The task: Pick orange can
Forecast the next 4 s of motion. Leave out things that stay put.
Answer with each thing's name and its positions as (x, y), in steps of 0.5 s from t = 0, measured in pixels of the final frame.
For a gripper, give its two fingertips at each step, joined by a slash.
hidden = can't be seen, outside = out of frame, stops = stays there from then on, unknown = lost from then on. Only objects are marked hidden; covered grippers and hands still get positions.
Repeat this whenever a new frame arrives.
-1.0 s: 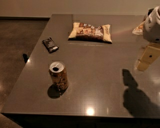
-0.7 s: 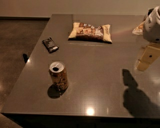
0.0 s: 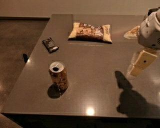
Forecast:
orange soda can: (59, 76) (59, 76) (59, 76) (59, 76) (59, 76) (59, 76) (59, 76) (60, 75) (62, 70)
robot gripper: (124, 36)/(129, 78) (112, 43)/(118, 84) (99, 48)/(103, 89) (84, 52)/(89, 94) (71, 55)/(76, 97) (62, 57)/(65, 98) (54, 57)/(56, 97) (51, 61)/(52, 89) (51, 58)/(51, 79)

